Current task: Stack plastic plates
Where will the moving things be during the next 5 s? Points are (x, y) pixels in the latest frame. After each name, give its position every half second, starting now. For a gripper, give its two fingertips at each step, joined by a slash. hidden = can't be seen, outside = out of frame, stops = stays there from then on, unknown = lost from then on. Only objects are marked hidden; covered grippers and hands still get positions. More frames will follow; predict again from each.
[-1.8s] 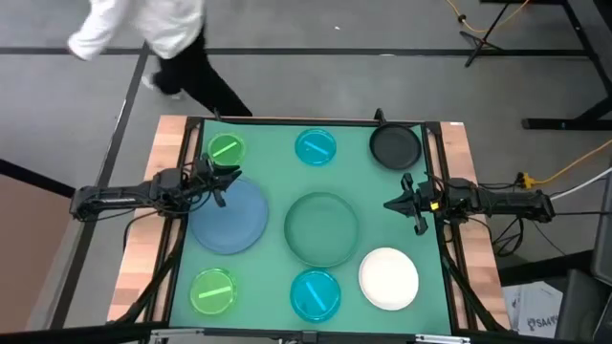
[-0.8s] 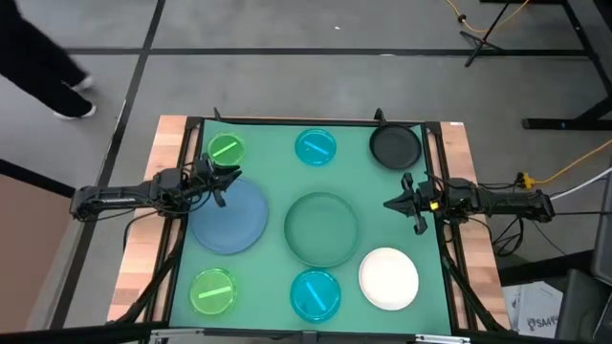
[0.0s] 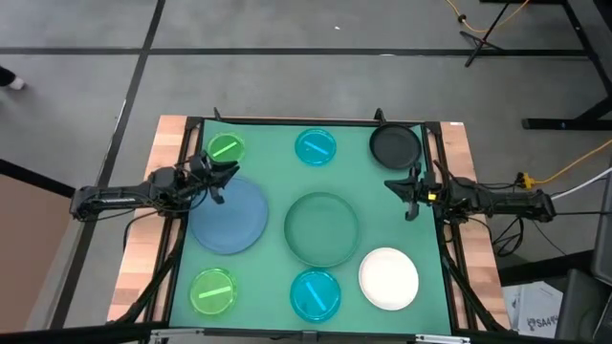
large blue plate: (229, 215) (229, 215) (229, 215) (229, 215) (229, 215) (229, 215) (229, 215) (229, 215) (228, 215) (231, 221) (245, 232)
robot's left gripper: (238, 163)/(239, 167) (239, 165)/(240, 169) (242, 170)/(244, 174) (244, 172)/(245, 176) stops
robot's right gripper: (385, 183)/(385, 183) (378, 183)/(378, 183) (370, 184)/(370, 184) (349, 187)/(349, 187) (331, 188)/(331, 187) (300, 196)/(304, 186) (269, 202)/(273, 193) (261, 202)/(266, 195) (256, 202)/(262, 196) (259, 200)/(261, 198) (259, 196)/(260, 196)

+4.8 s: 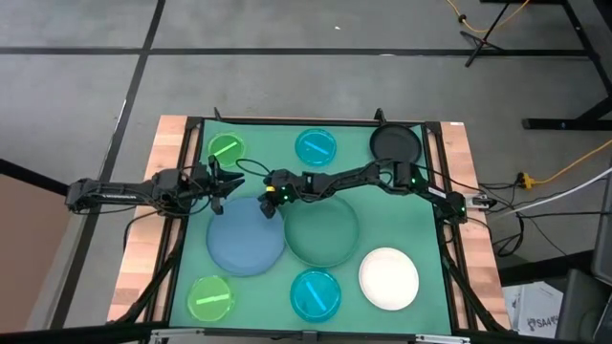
large blue plate: (246, 236) (243, 227) (245, 220) (244, 220) (246, 224) stops
large green plate: (321, 229) (321, 229) (321, 229) (321, 229) (324, 229) (325, 229) (325, 229) (325, 229) (325, 229) (321, 227) (306, 226)
robot's right gripper: (259, 198)/(259, 197) (258, 191)/(258, 191) (255, 180)/(255, 180) (252, 178)/(252, 178) (261, 185)/(261, 184) (274, 194)/(276, 187) (322, 198)/(324, 191) (341, 198)/(346, 191) (343, 203)/(348, 195) (342, 202)/(342, 201) (320, 191)/(320, 191)

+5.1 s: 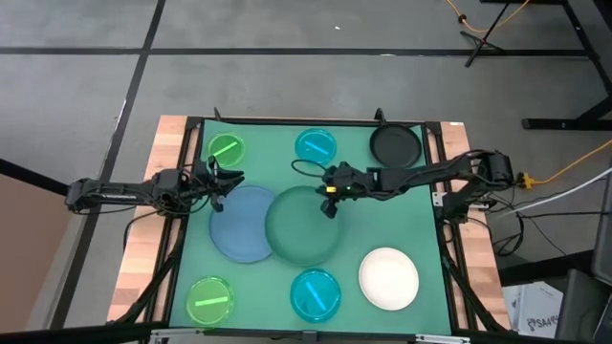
large blue plate: (249, 224) (249, 224) (249, 224) (249, 224) (249, 224) (249, 224) (248, 224) (248, 224) (245, 222) (260, 216) (283, 209)
large green plate: (304, 226) (273, 226) (247, 224) (246, 224) (246, 223) (246, 223) (245, 222) (243, 222) (239, 220) (256, 215) (280, 207)
robot's right gripper: (316, 190)/(316, 190) (286, 186)/(286, 186) (261, 190)/(261, 190) (260, 192)/(261, 190) (278, 197)/(280, 189) (294, 227)/(292, 218) (291, 232)/(288, 224) (287, 234)/(283, 226) (282, 228)/(280, 225) (286, 222)/(286, 222) (304, 229)/(304, 229)

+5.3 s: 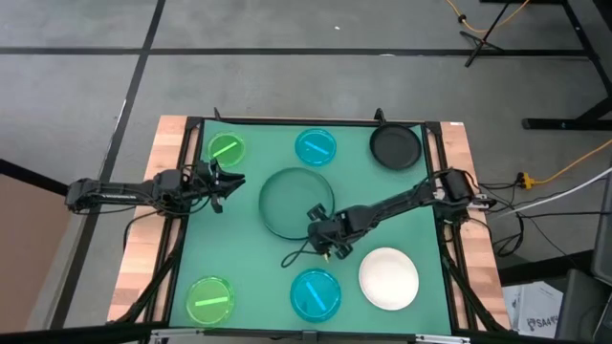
large blue plate: (297, 204) (309, 209) (316, 212) stops
large green plate: (295, 203) (307, 207) (314, 210) stops
small black plate: (395, 146) (395, 146) (395, 146) (395, 146) (395, 146) (395, 146) (395, 146) (395, 146) (396, 145) (385, 145) (355, 153)
robot's left gripper: (244, 177)/(245, 181) (244, 177)/(245, 181) (244, 177)/(245, 181) (244, 177)/(245, 181) (250, 178)/(251, 182) (254, 173)/(255, 177) (256, 174)/(258, 178) (256, 173)/(257, 177) (256, 173)/(257, 177) (256, 174)/(258, 178) (258, 184)/(259, 188)
robot's right gripper: (321, 236)/(321, 236) (338, 247)/(337, 247) (340, 247)/(338, 243) (351, 239)/(349, 231) (360, 192)/(361, 185) (363, 157)/(367, 151) (376, 167)/(383, 159) (376, 165)/(382, 158) (380, 161)/(383, 158) (375, 158)/(375, 158) (345, 168)/(345, 168)

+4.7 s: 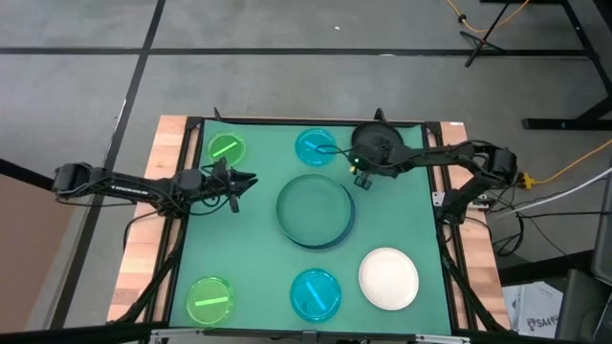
small black plate: (377, 145) (340, 159) (312, 202) (314, 211) stops
robot's left gripper: (257, 176)/(258, 180) (258, 190)/(259, 194) (257, 202)/(257, 207) (257, 205)/(257, 209) (257, 204)/(257, 208) (257, 203)/(257, 208) (257, 207)/(256, 211) (256, 207)/(255, 212) (256, 199)/(256, 204) stops
robot's right gripper: (364, 161)/(364, 161) (334, 181)/(334, 181) (319, 226)/(319, 226) (320, 236)/(320, 236) (320, 234)/(319, 230) (323, 241)/(322, 231) (350, 246)/(351, 236) (382, 260)/(384, 252) (388, 251)/(390, 242) (387, 252)/(388, 246) (385, 251)/(385, 250)

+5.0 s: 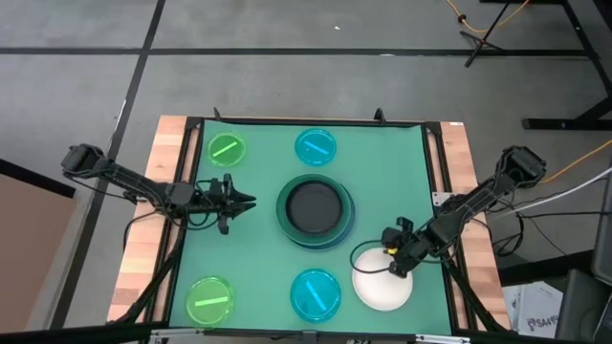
white plate: (382, 279) (368, 277) (344, 253) (332, 235) (321, 218) (314, 206) stops
robot's left gripper: (256, 200)/(256, 204) (256, 200)/(256, 204) (256, 201)/(256, 206) (256, 201)/(256, 206) (256, 201)/(256, 205) (256, 201)/(256, 205) (256, 199)/(256, 204) (265, 179)/(267, 184) (261, 170)/(264, 174) (254, 162)/(257, 165) (245, 156)/(248, 159)
robot's right gripper: (384, 251)/(384, 251) (370, 249)/(370, 249) (350, 224)/(350, 224) (335, 187)/(335, 187) (328, 181)/(328, 181) (326, 185)/(327, 184) (327, 197)/(330, 190) (335, 236)/(335, 227) stops

